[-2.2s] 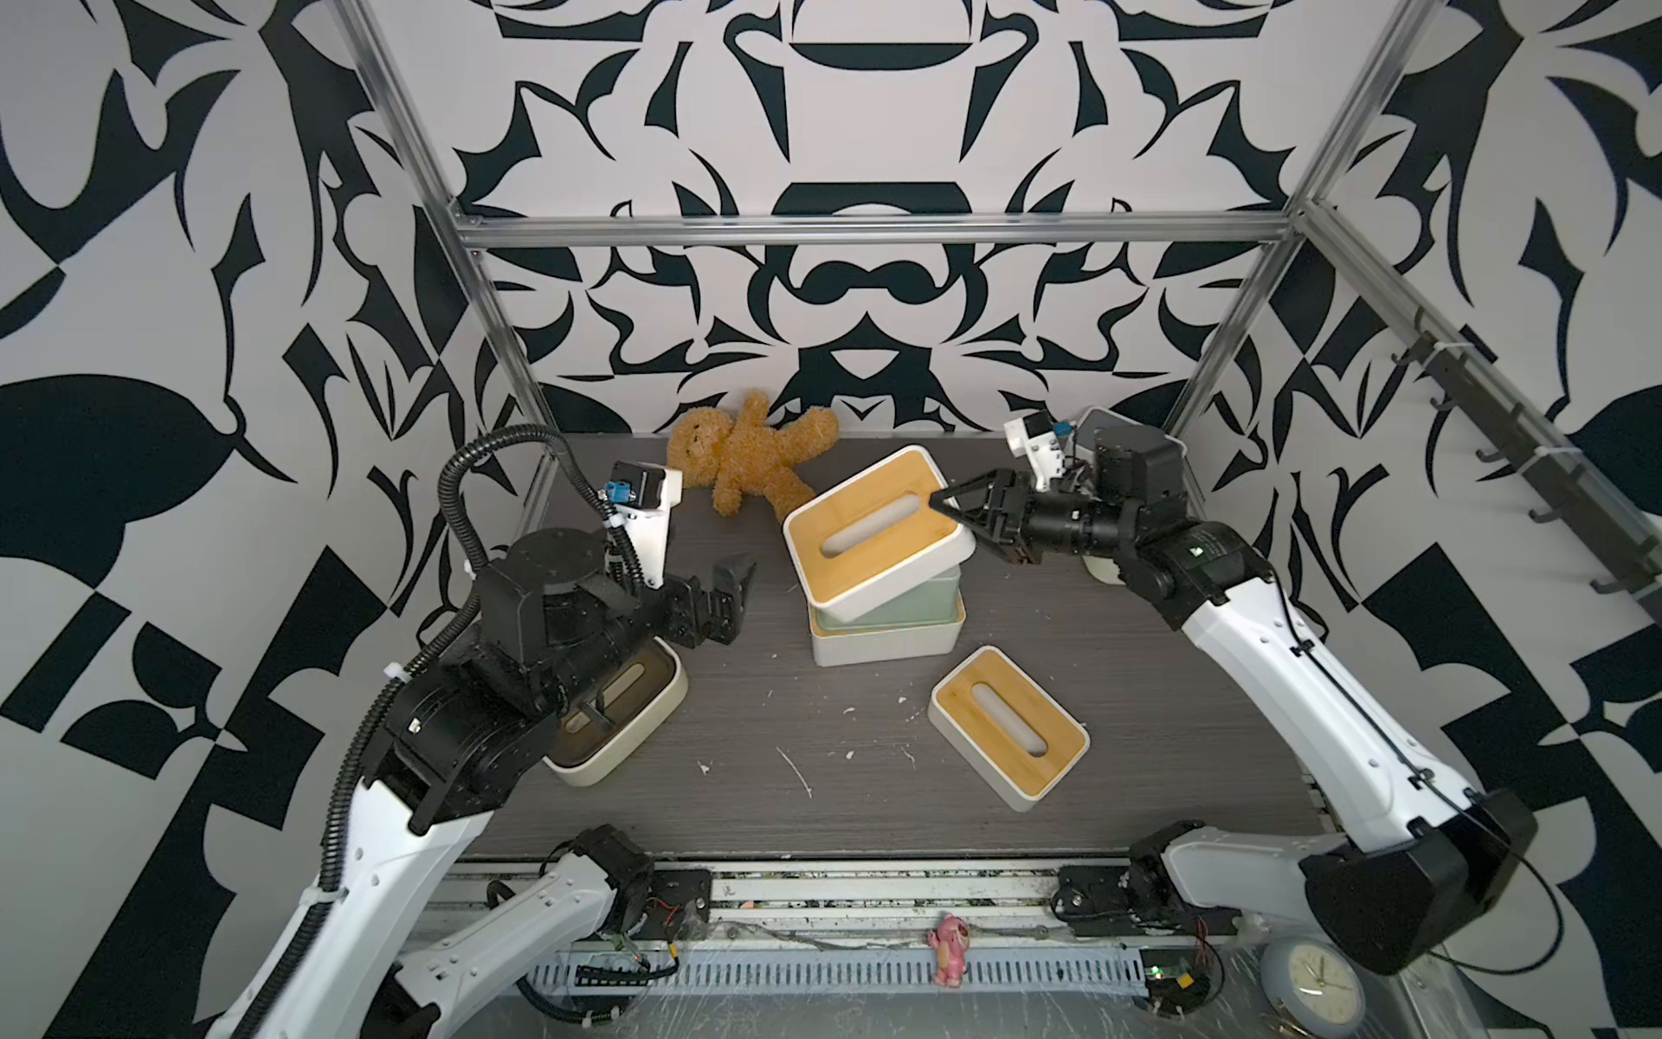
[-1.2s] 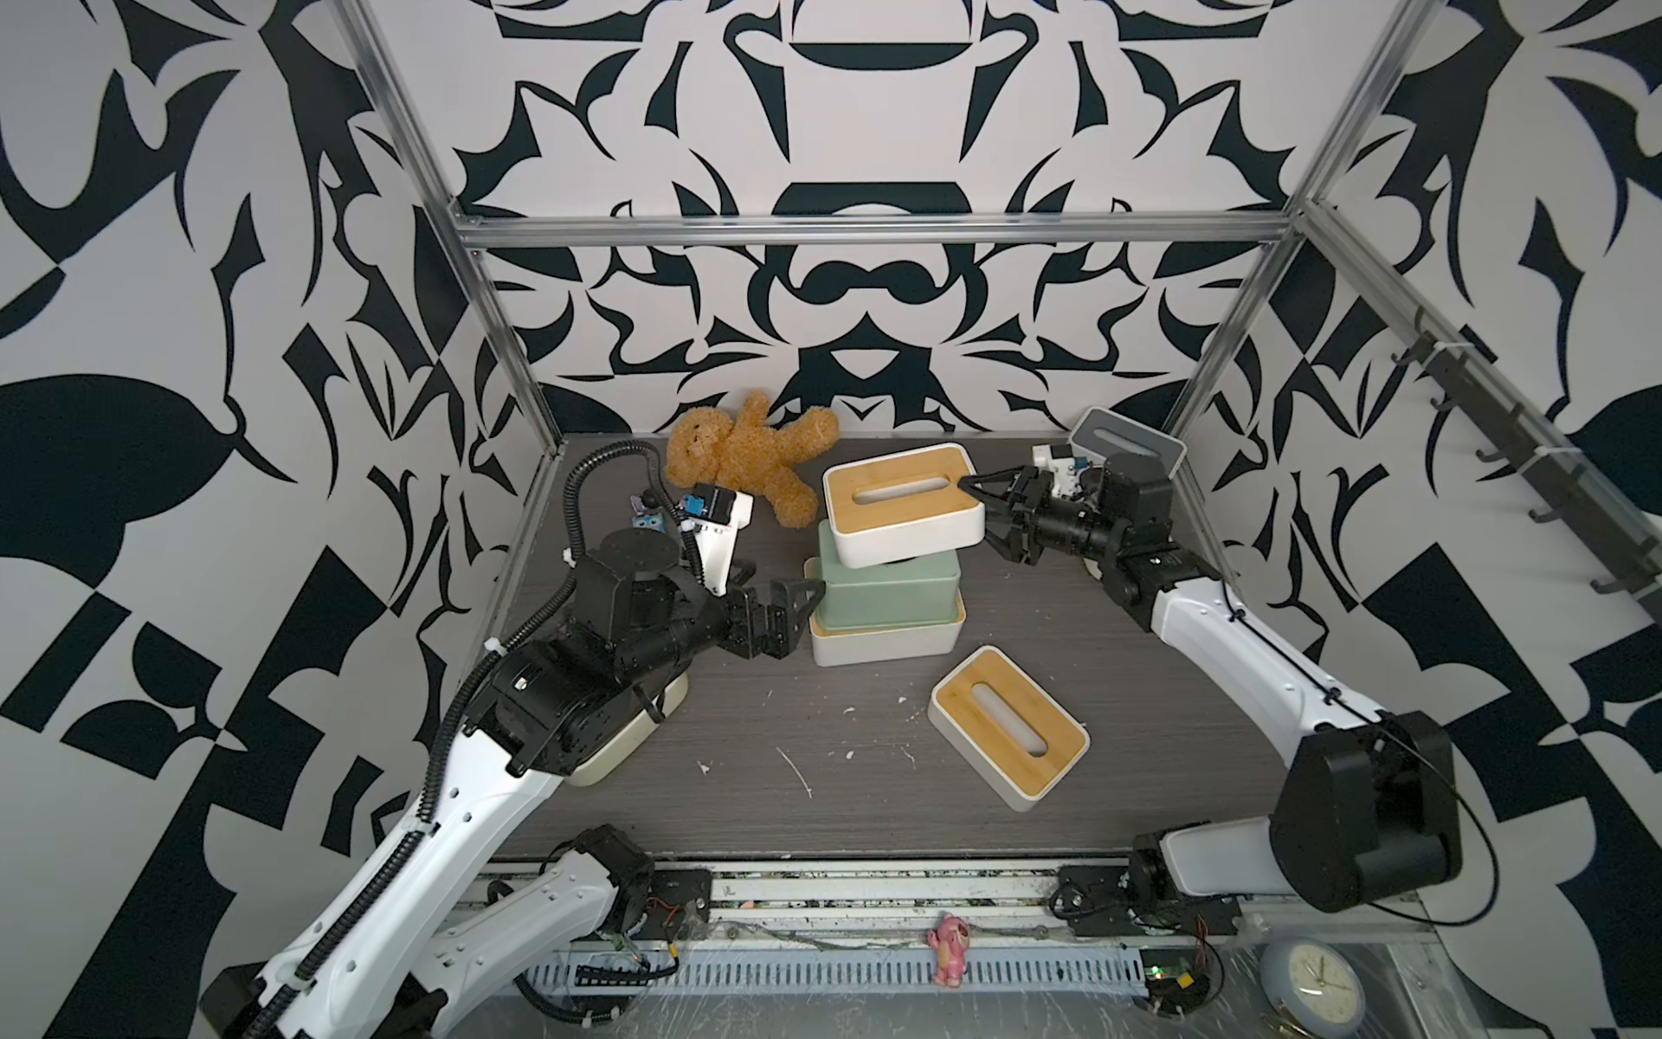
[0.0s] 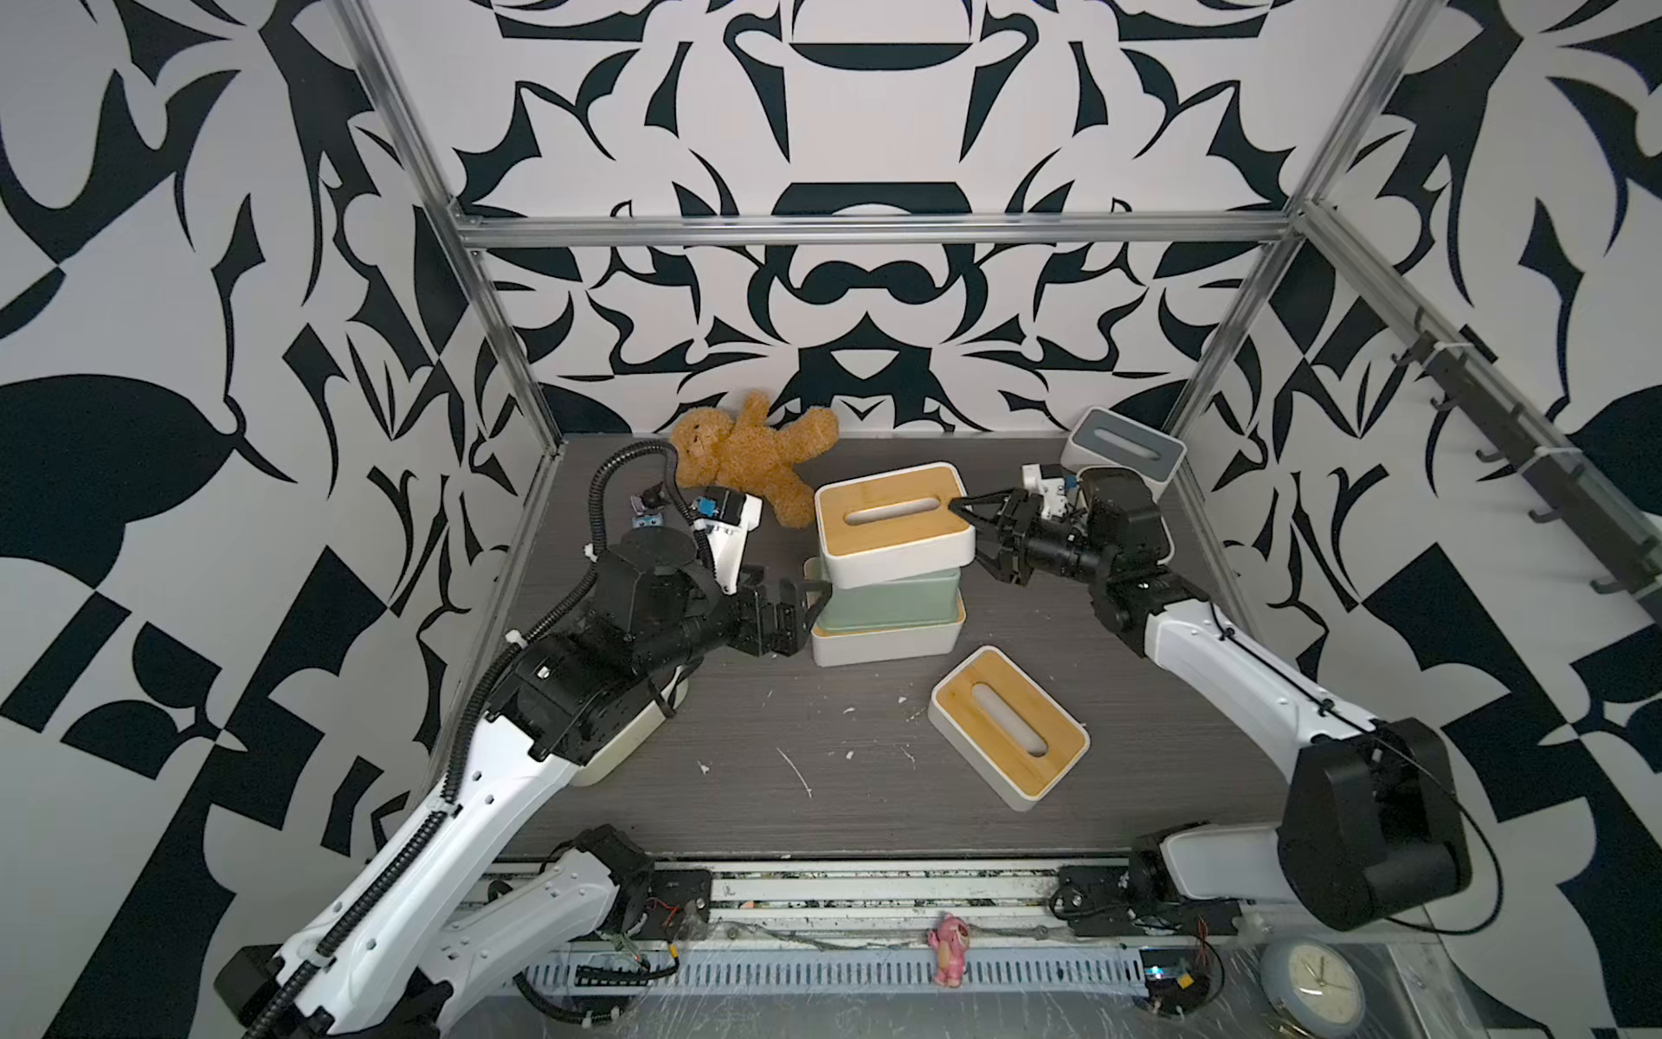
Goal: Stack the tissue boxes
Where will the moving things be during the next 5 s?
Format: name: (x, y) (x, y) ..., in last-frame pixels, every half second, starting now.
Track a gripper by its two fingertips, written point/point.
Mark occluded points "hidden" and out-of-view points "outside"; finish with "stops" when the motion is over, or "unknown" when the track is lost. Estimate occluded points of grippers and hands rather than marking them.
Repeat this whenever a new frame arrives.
robot's left gripper: (764, 571)/(830, 588) (766, 574)/(831, 589) (776, 578)/(839, 590) (802, 580)/(861, 580) (803, 563)/(859, 552) (820, 538)/(876, 522) (826, 535)/(883, 517) (821, 529)/(878, 511) stops
robot's right gripper: (954, 509)/(956, 536) (954, 509)/(958, 540) (955, 508)/(960, 543) (954, 519)/(964, 555) (960, 507)/(981, 545) (964, 503)/(990, 536) (953, 508)/(977, 540) (945, 510)/(970, 543) stops

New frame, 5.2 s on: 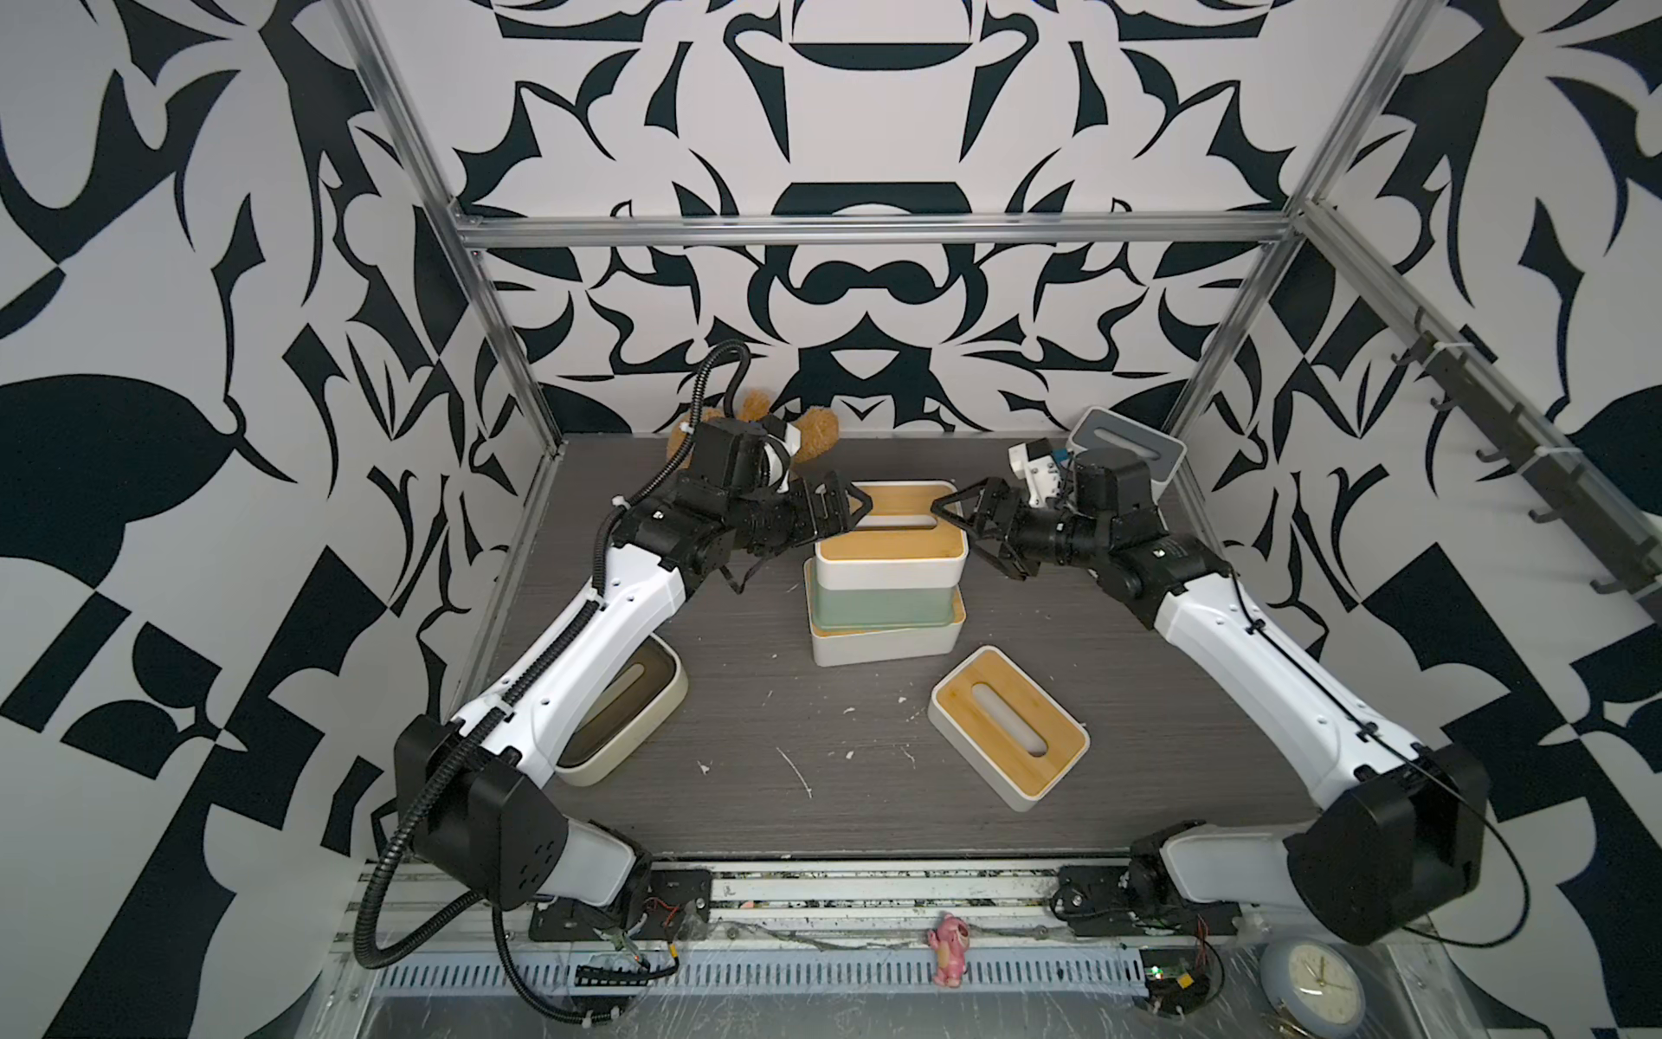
robot's left gripper: (816, 524)/(872, 504) (816, 524)/(871, 502) (816, 523)/(871, 501) (813, 519)/(867, 496) (746, 574)/(786, 536) (780, 594)/(783, 591) (807, 586)/(809, 584) (819, 591)/(821, 589) (817, 590)/(819, 588) (788, 581)/(796, 573) (697, 599)/(738, 566)
robot's right gripper: (935, 507)/(961, 539) (933, 499)/(959, 531) (934, 499)/(960, 531) (937, 502)/(963, 534) (996, 502)/(1018, 537) (984, 562)/(994, 578) (963, 561)/(971, 573) (957, 554)/(965, 566) (951, 557)/(960, 568) (983, 543)/(993, 556) (1010, 607)/(1046, 627)

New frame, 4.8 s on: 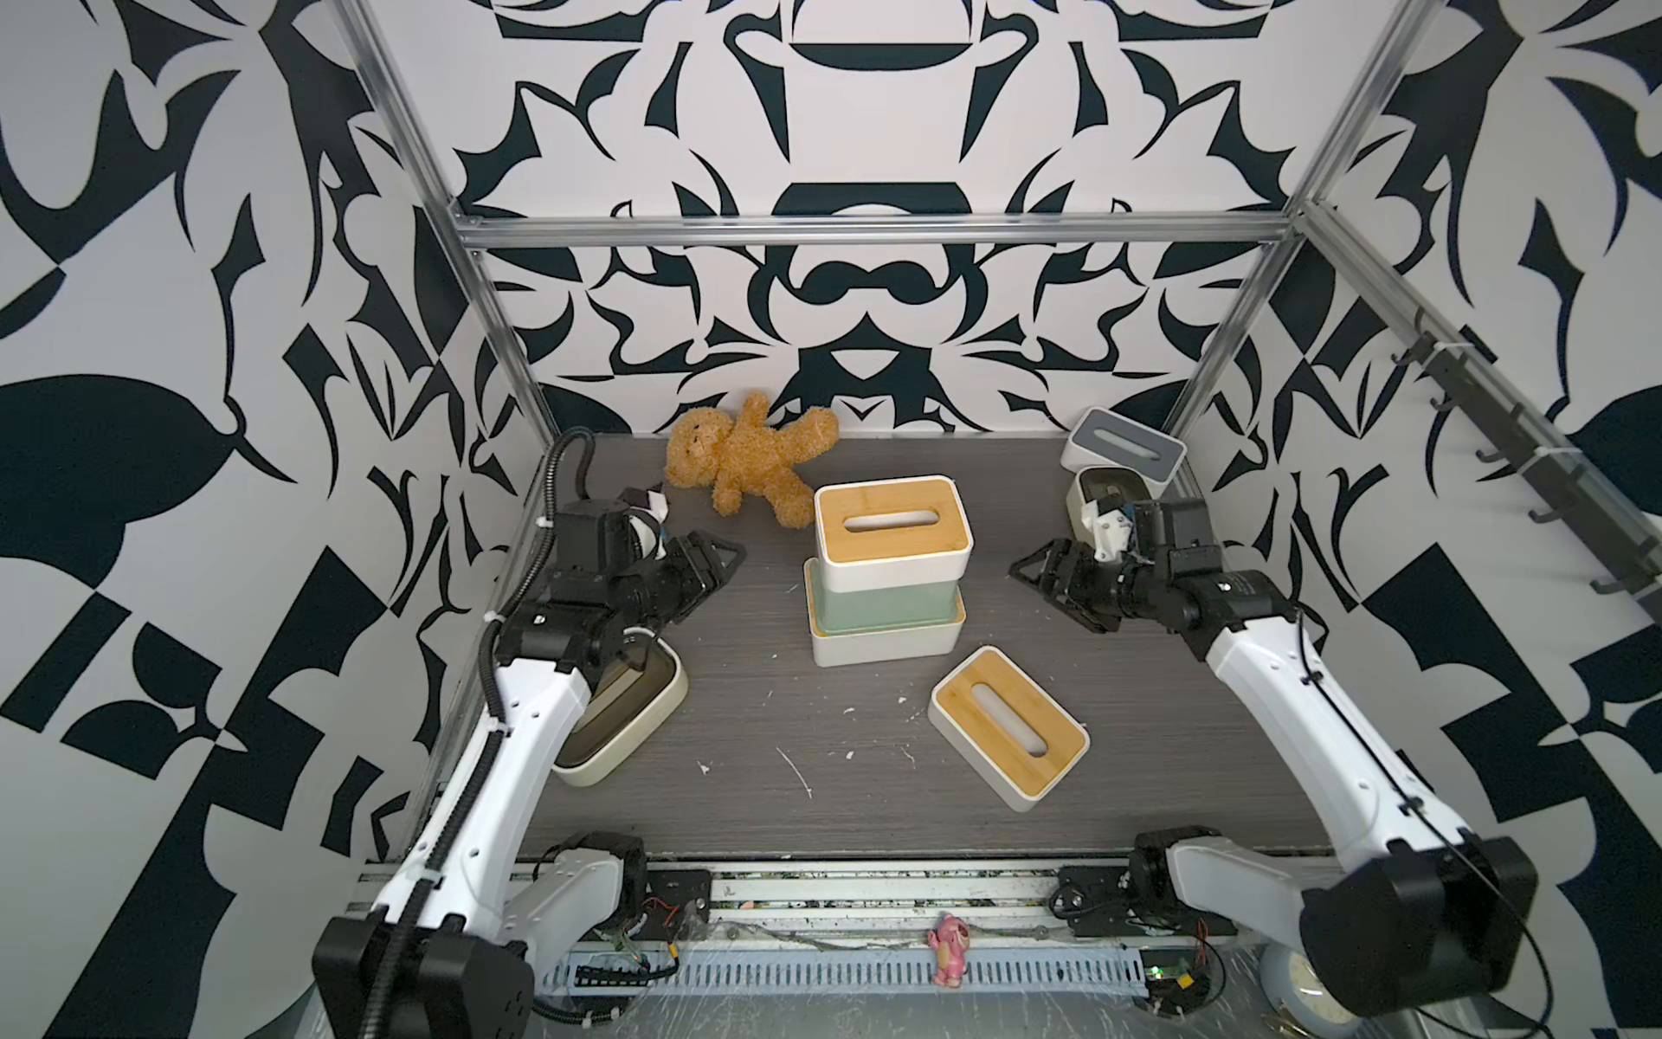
white tissue box with wooden lid: (1008, 727) (1008, 727) (1008, 727) (1008, 727) (1008, 728) (1009, 730) (1010, 732) (1063, 695) (1089, 632) (1047, 582) (991, 554)
robot's left gripper: (718, 576)/(746, 552) (686, 609)/(729, 573) (683, 610)/(725, 572) (687, 610)/(728, 573) (694, 603)/(734, 568) (690, 602)/(729, 566) (687, 599)/(727, 562) (685, 589)/(725, 553) (692, 574)/(729, 541) (733, 530)/(772, 513) (828, 513)/(883, 520)
robot's right gripper: (1012, 569)/(1042, 593) (965, 692)/(1021, 695) (944, 731)/(1002, 719) (949, 740)/(1005, 725) (953, 749)/(1000, 736) (957, 744)/(987, 736) (958, 738)/(989, 730) (1010, 686)/(1042, 690) (1041, 615)/(1073, 621) (1022, 559)/(1052, 551) (967, 608)/(988, 570)

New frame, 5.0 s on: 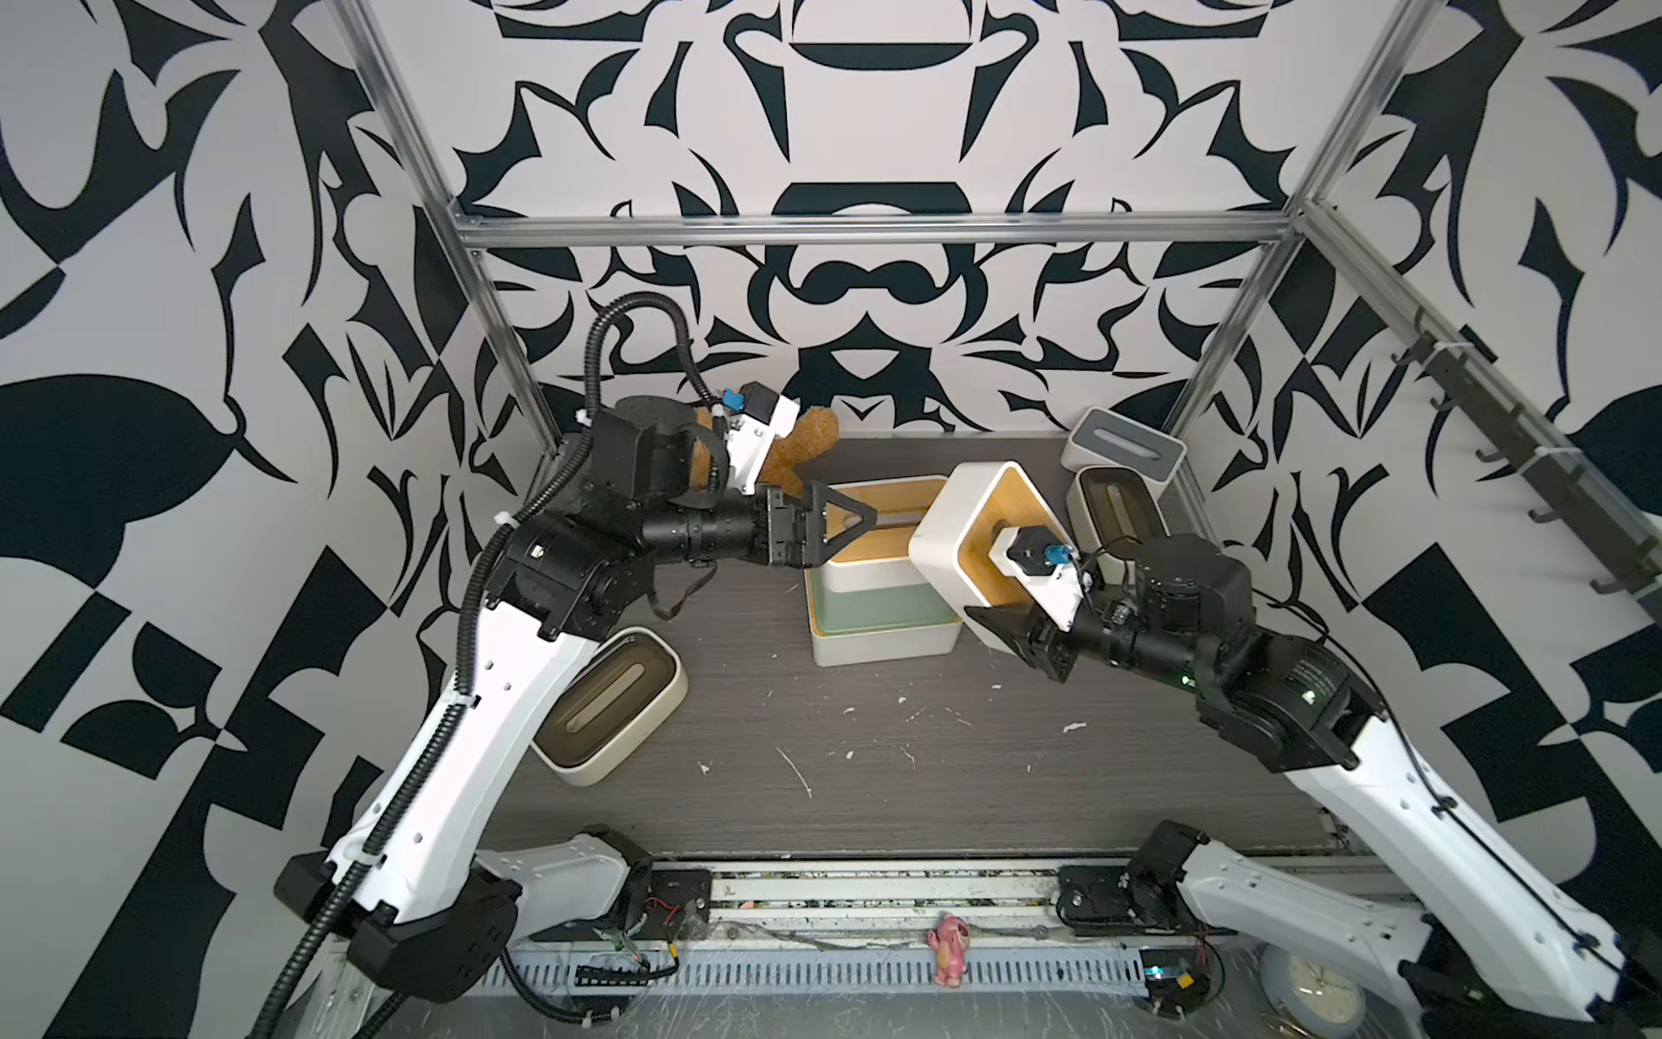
white tissue box with wooden lid: (992, 553) (976, 564) (976, 564) (974, 564) (974, 564) (974, 564) (964, 560) (941, 548) (901, 506) (898, 466) (912, 472)
robot's left gripper: (822, 514)/(875, 519) (890, 520)/(956, 542) (905, 526)/(976, 552) (906, 530)/(969, 548) (910, 537)/(962, 550) (912, 540)/(959, 548) (898, 542)/(942, 544) (875, 524)/(919, 522) (825, 491)/(861, 473) (835, 467)/(859, 439) (842, 481)/(862, 448)
robot's right gripper: (968, 606)/(989, 569) (953, 631)/(967, 587) (952, 631)/(966, 587) (951, 632)/(965, 587) (951, 631)/(965, 587) (951, 632)/(964, 587) (942, 634)/(955, 589) (946, 622)/(979, 533) (1017, 507)/(1101, 453) (1055, 446)/(1116, 449) (1052, 460)/(1084, 486)

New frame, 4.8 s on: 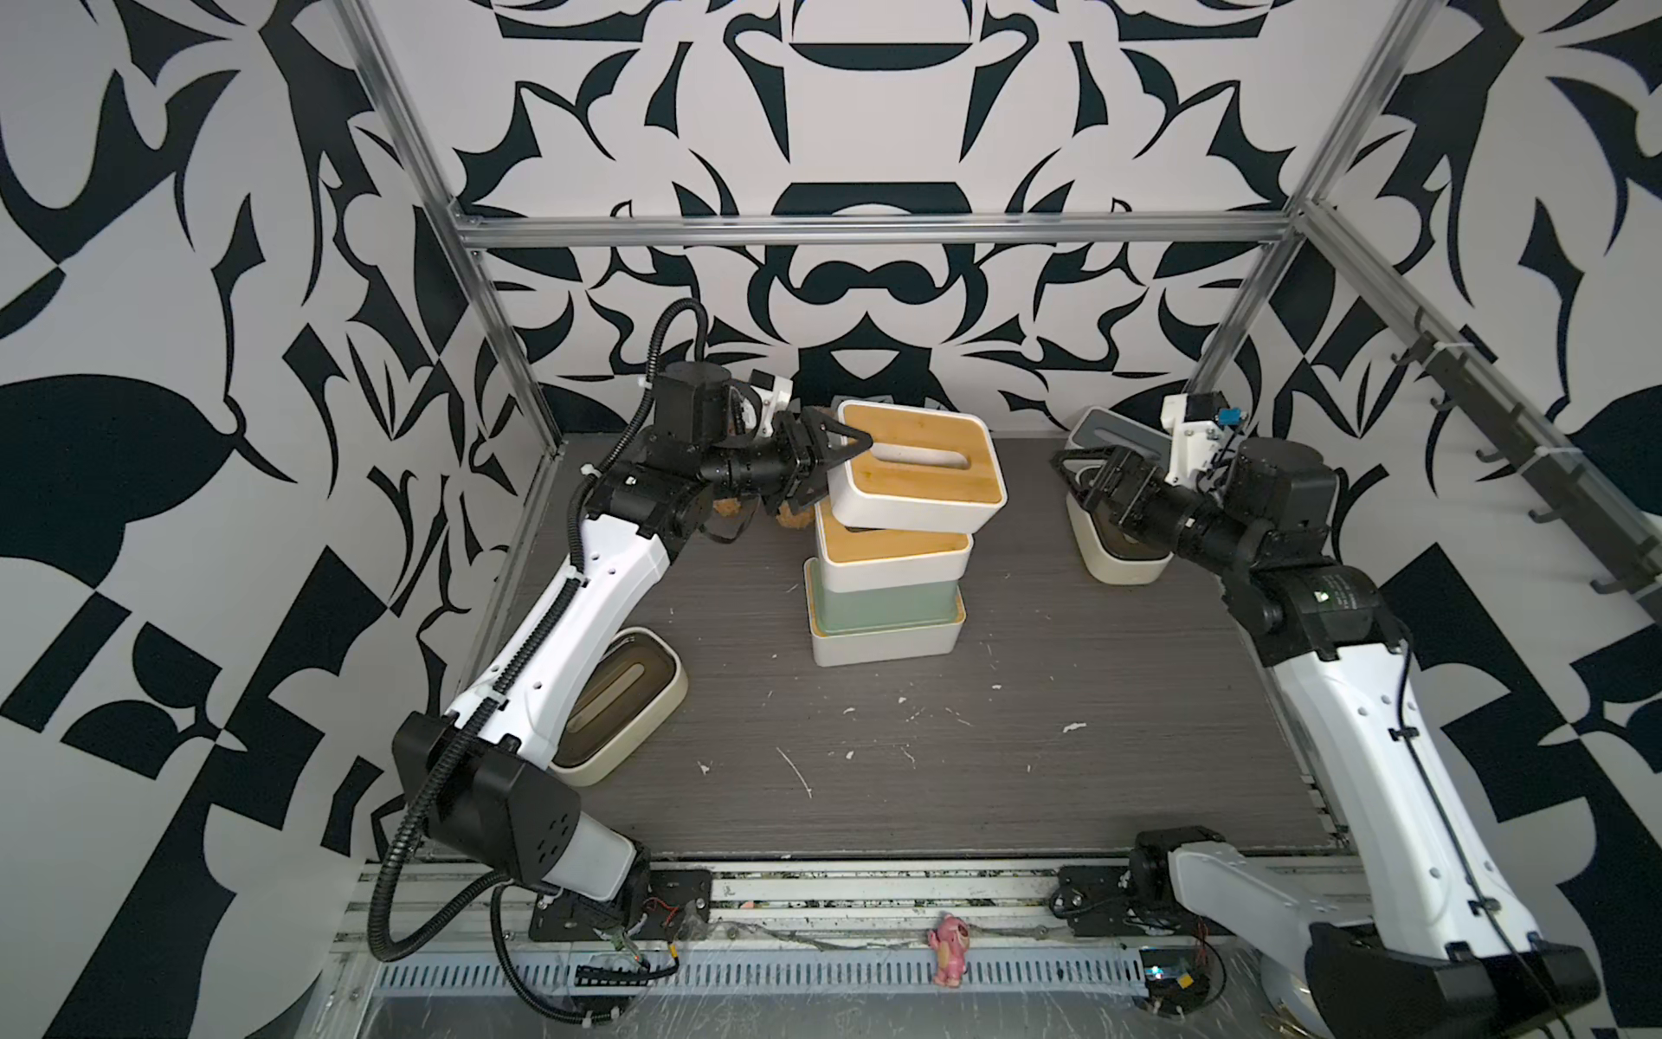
white tissue box with wooden lid: (914, 468) (909, 481) (909, 487) (909, 492) (907, 497) (902, 502) stops
robot's left gripper: (847, 472)/(868, 440) (844, 487)/(862, 454) (844, 496)/(863, 463) (843, 496)/(862, 463) (840, 504)/(862, 465) (833, 520)/(861, 473) (820, 525)/(854, 478) (812, 526)/(848, 479) (805, 526)/(843, 477) (765, 509)/(803, 462) (806, 513)/(848, 475)
robot's right gripper: (1056, 457)/(1093, 482) (1038, 468)/(1064, 495) (1034, 471)/(1057, 496) (1022, 475)/(1046, 499) (1010, 480)/(1033, 502) (1001, 483)/(1025, 505) (997, 483)/(1022, 506) (996, 484)/(1021, 505) (996, 484)/(1022, 505) (982, 478)/(1009, 499) (952, 482)/(980, 501)

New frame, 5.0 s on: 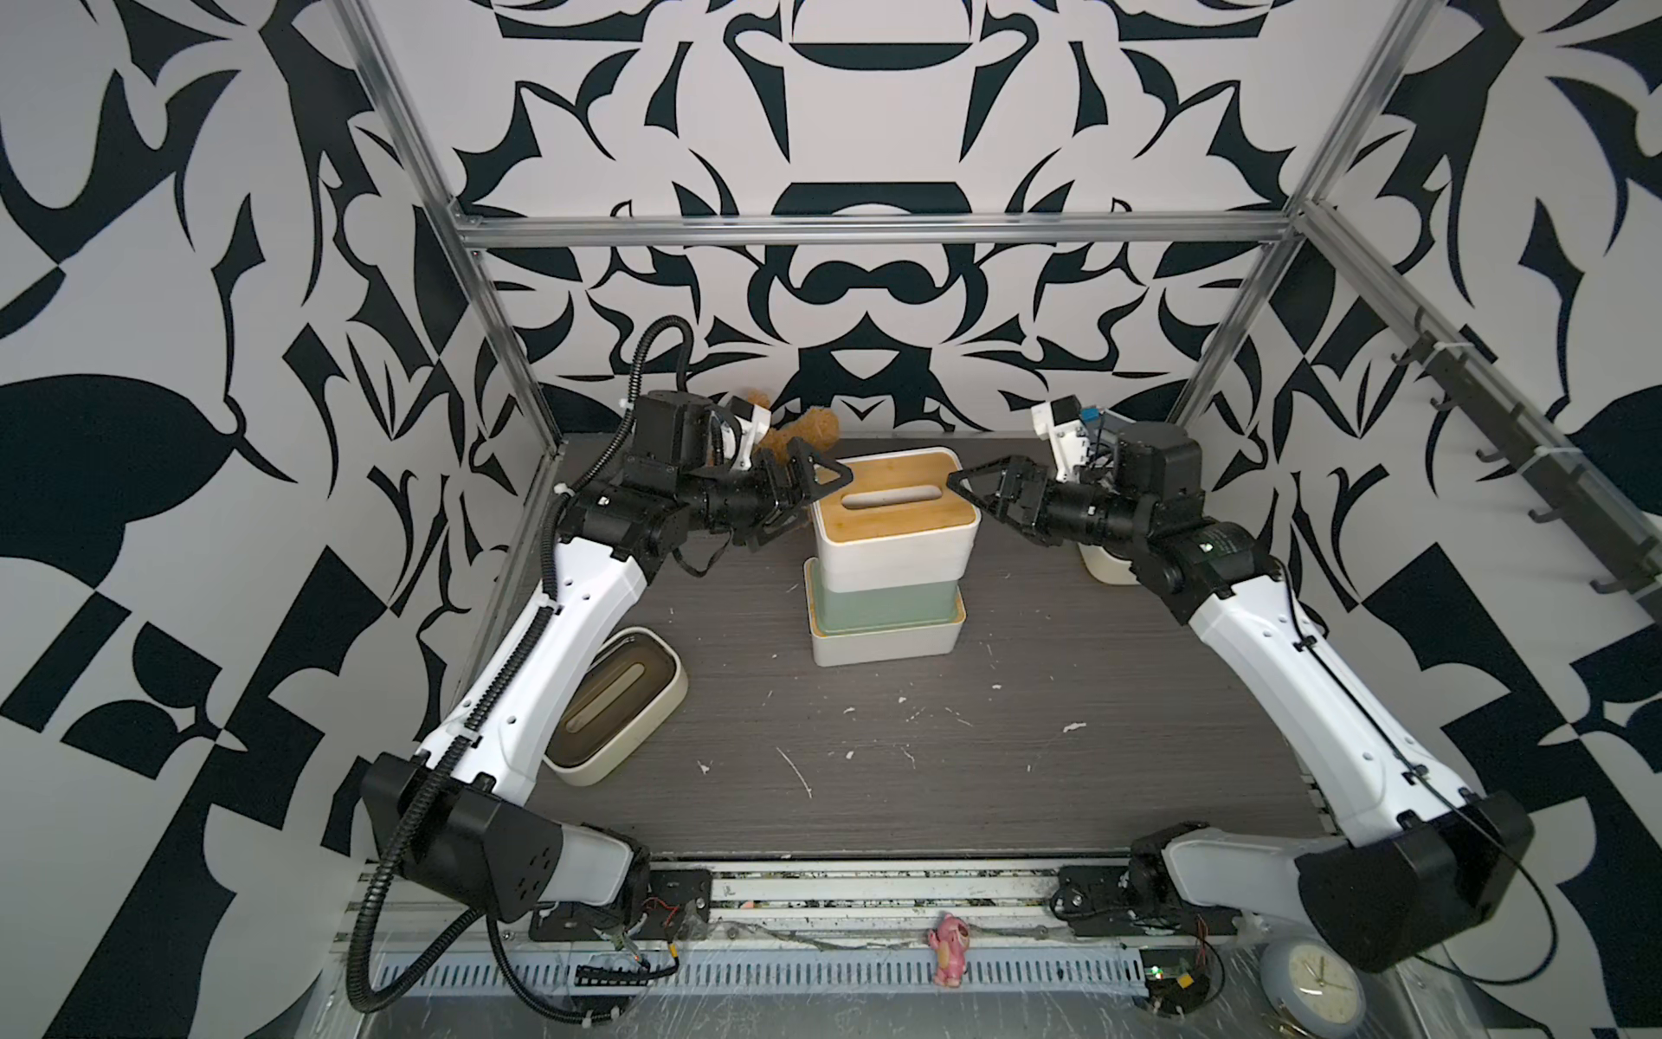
robot's left gripper: (806, 513)/(848, 475) (815, 500)/(859, 463) (818, 488)/(861, 449) (820, 488)/(863, 449) (819, 497)/(862, 458) (819, 497)/(862, 458) (821, 496)/(864, 458) (772, 491)/(815, 454) (735, 536)/(784, 512) (732, 550)/(782, 530) (731, 563)/(782, 545)
robot's right gripper: (952, 482)/(980, 501) (945, 483)/(973, 501) (946, 480)/(975, 498) (946, 478)/(976, 497) (942, 479)/(974, 497) (939, 484)/(974, 499) (941, 482)/(977, 498) (1013, 453)/(1055, 475) (1112, 433)/(1158, 469) (1129, 405)/(1156, 434) (1121, 418)/(1137, 438)

